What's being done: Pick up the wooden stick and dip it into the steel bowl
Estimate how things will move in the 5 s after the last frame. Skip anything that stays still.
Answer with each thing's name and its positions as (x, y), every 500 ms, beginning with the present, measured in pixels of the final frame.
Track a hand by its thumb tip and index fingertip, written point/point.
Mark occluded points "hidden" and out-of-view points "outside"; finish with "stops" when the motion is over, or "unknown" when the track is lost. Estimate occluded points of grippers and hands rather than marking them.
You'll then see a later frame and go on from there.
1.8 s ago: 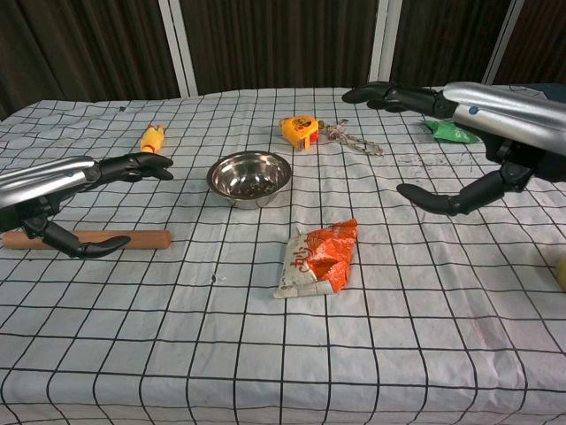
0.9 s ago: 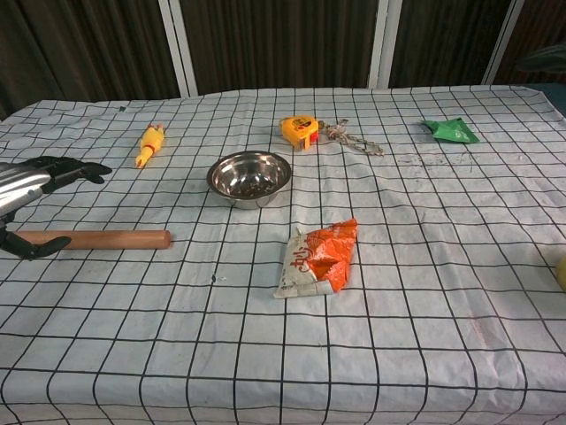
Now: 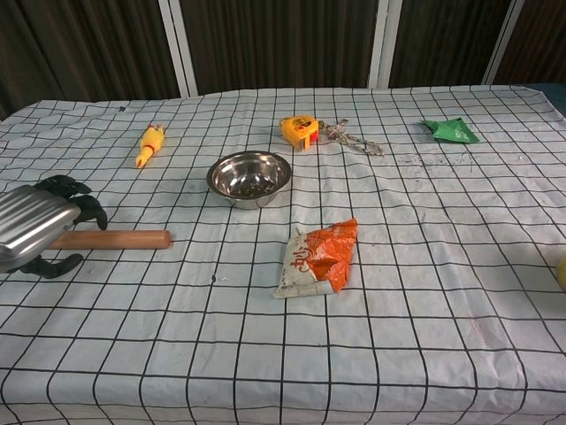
wooden stick: (87, 240) (87, 240) (92, 231) (76, 180) (47, 167) (42, 172) (48, 160) (49, 156) (49, 154) (51, 148) (50, 154)
left robot hand: (82, 257)/(104, 228) (96, 253)/(113, 228) (104, 242)/(115, 217) (84, 188)/(81, 166) (41, 169)/(46, 156) (31, 167)/(45, 162) (41, 155)/(56, 151) (46, 147)/(56, 131) (51, 137)/(57, 110) (63, 121)/(81, 115) (67, 111)/(72, 105)

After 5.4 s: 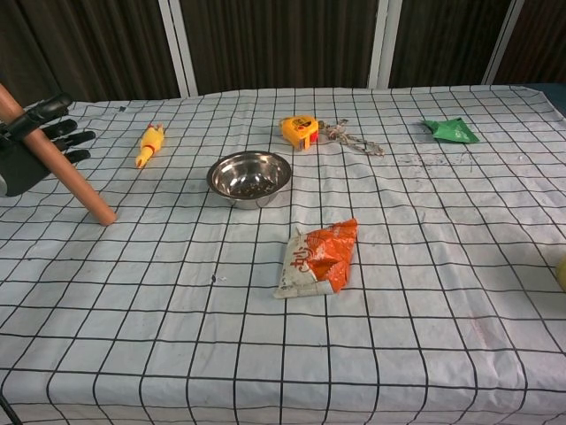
wooden stick: (50, 153) (62, 142) (54, 130) (91, 86) (176, 66) (227, 89) (240, 110) (244, 107) (247, 100) (242, 89) (188, 71)
left robot hand: (71, 100)/(68, 100) (90, 94)/(82, 109) (80, 96)/(63, 103) (114, 61)/(95, 61) (200, 48)/(181, 46) (253, 75)/(233, 73) (265, 100)/(246, 97) (268, 98)/(250, 94) (271, 90)/(252, 87) (266, 78)/(247, 74) (217, 70)/(200, 60)

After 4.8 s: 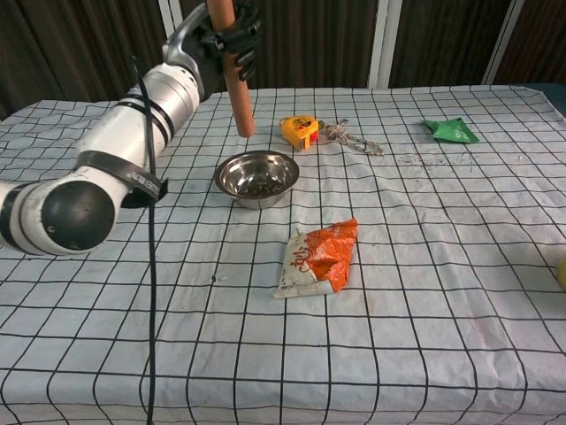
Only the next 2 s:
wooden stick: (230, 47) (125, 107) (96, 189) (121, 204) (144, 193)
left robot hand: (256, 32)/(235, 28) (159, 127)/(147, 107) (123, 211)/(129, 189) (143, 225)/(156, 173) (128, 216)/(149, 148)

